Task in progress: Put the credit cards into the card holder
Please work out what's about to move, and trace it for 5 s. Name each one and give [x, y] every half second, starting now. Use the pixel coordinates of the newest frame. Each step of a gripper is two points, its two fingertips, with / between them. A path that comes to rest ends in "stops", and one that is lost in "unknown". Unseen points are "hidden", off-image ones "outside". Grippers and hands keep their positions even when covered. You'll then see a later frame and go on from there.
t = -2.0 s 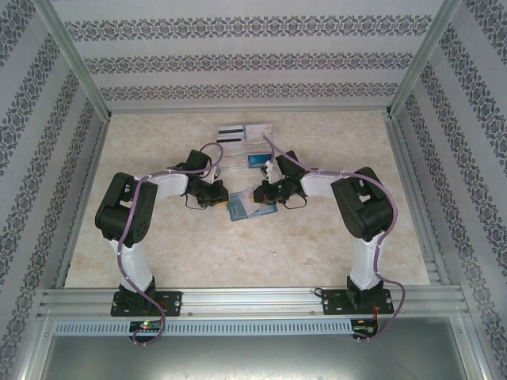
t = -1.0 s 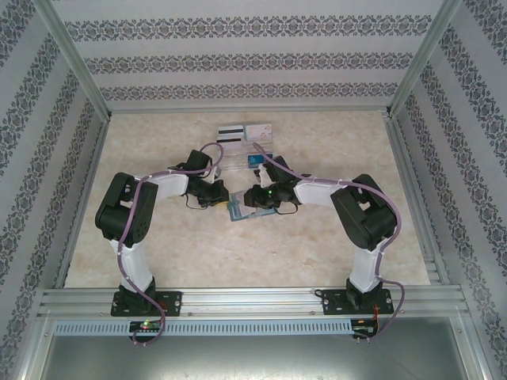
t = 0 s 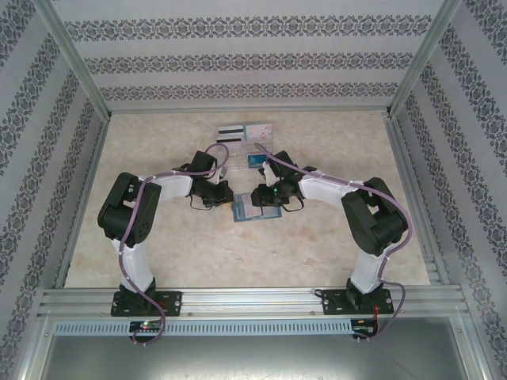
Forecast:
robot's right gripper: [254, 203]/[262, 203] [253, 203]/[261, 203] [249, 205]/[257, 204] [249, 205]/[257, 205] [242, 208]/[250, 207] [257, 197]/[267, 197] [273, 205]/[284, 208] [265, 200]/[275, 205] [255, 189]/[264, 193] [242, 194]/[251, 198] [240, 193]/[249, 197]

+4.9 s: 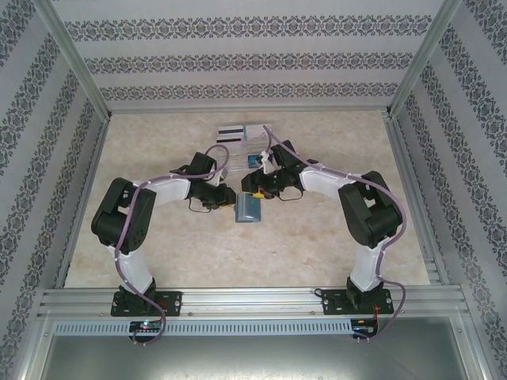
teal card holder: [248, 207] [248, 209] [254, 207] [255, 207] [256, 207] [257, 207] [257, 207] [257, 203] [257, 199] stops
robot's left gripper: [231, 204]/[236, 203] [225, 217]/[233, 215] [226, 201]/[235, 201] [236, 205]/[244, 202] [238, 210]/[246, 205] [241, 207]/[245, 205] [243, 207]/[243, 207] [245, 200]/[245, 200] [250, 188]/[251, 188] stops
robot's right gripper: [241, 191]/[250, 194] [240, 196]/[249, 200] [248, 194]/[256, 199] [249, 194]/[258, 198] [249, 194]/[258, 198] [250, 194]/[258, 198] [250, 195]/[258, 199] [252, 194]/[260, 198] [254, 189]/[261, 193] stops

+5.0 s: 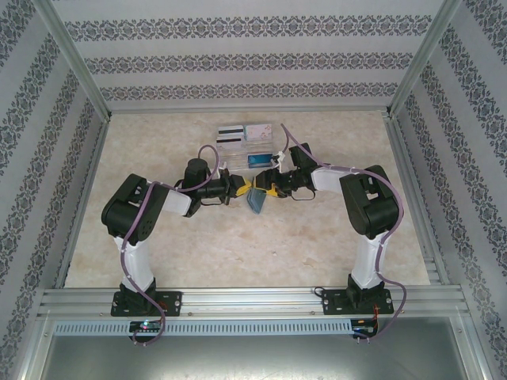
teal card holder: [257, 196] [256, 196] [256, 196] [247, 195] [246, 194] [247, 196] [245, 196] [247, 196] [252, 193] [254, 187] [250, 169]
robot's left gripper: [250, 184]/[250, 184] [250, 183]/[250, 183] [249, 184]/[249, 184] [245, 182]/[245, 182] [247, 182]/[247, 182] [245, 199]/[255, 190] [226, 194]/[243, 190] [230, 202]/[247, 200] [244, 201]/[252, 197] [246, 190]/[248, 189] [244, 175]/[245, 174]
robot's right gripper: [253, 187]/[263, 192] [252, 185]/[262, 192] [253, 188]/[258, 190] [257, 195]/[260, 196] [259, 196]/[267, 200] [275, 194]/[284, 198] [262, 185]/[273, 188] [257, 193]/[267, 196] [258, 194]/[266, 196] [258, 188]/[268, 192] [259, 174]/[267, 183]

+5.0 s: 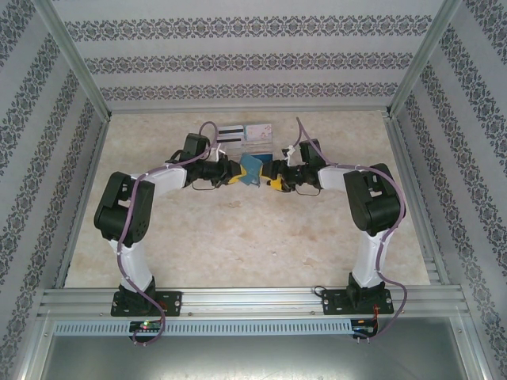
teal card holder: [250, 169] [249, 161] [249, 161] [252, 165] [259, 176] [258, 196] [258, 208] [257, 210] [255, 208] [265, 204] [273, 200]
robot's left gripper: [244, 175]/[245, 174] [242, 168]/[243, 166] [243, 166]/[244, 165] [242, 168]/[242, 167] [223, 182]/[231, 173] [207, 186]/[215, 177] [198, 192]/[206, 182] [214, 174]/[221, 169] [237, 189]/[243, 186] [248, 210]/[253, 208] [268, 213]/[274, 210]
robot's right gripper: [259, 175]/[267, 183] [261, 160]/[265, 170] [260, 157]/[265, 167] [252, 160]/[253, 162] [261, 169]/[265, 169] [265, 194]/[268, 191] [244, 214]/[256, 199] [262, 200]/[272, 198] [262, 211]/[269, 213] [264, 187]/[270, 189] [263, 175]/[271, 178]

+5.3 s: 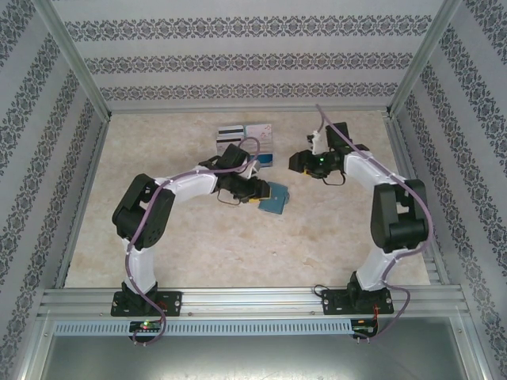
robot's left gripper: [262, 199]/[270, 197] [259, 196]/[269, 195] [266, 199]/[273, 196] [270, 199]/[273, 198] [262, 190]/[263, 189] [262, 205]/[262, 205] [267, 208]/[268, 208] [271, 204]/[271, 204] stops
robot's right gripper: [288, 168]/[298, 171] [289, 194]/[296, 200] [283, 192]/[288, 197] [284, 191]/[289, 196] [286, 192]/[292, 197] [286, 192]/[292, 197] [286, 192]/[292, 197] [286, 192]/[292, 197] [285, 191]/[293, 196] [297, 187]/[301, 189] [291, 195]/[294, 197]

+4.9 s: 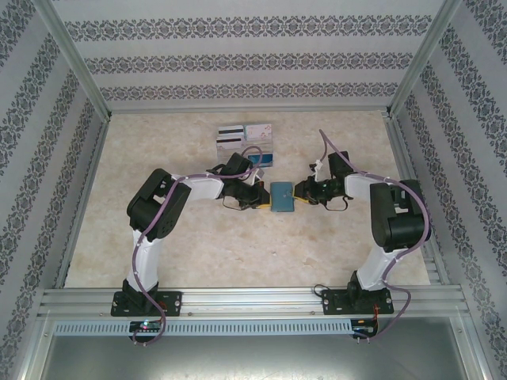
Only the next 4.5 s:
robot's left gripper: [271, 205]/[271, 204] [272, 200]/[272, 200] [273, 201]/[273, 201] [277, 198]/[277, 198] stops
robot's right gripper: [292, 195]/[295, 197] [289, 193]/[292, 195] [287, 192]/[290, 194] [286, 193]/[289, 195] [290, 183]/[294, 185] [286, 190]/[290, 192] [284, 189]/[287, 191] [283, 192]/[286, 194] [285, 189]/[288, 191] [286, 186]/[290, 188]

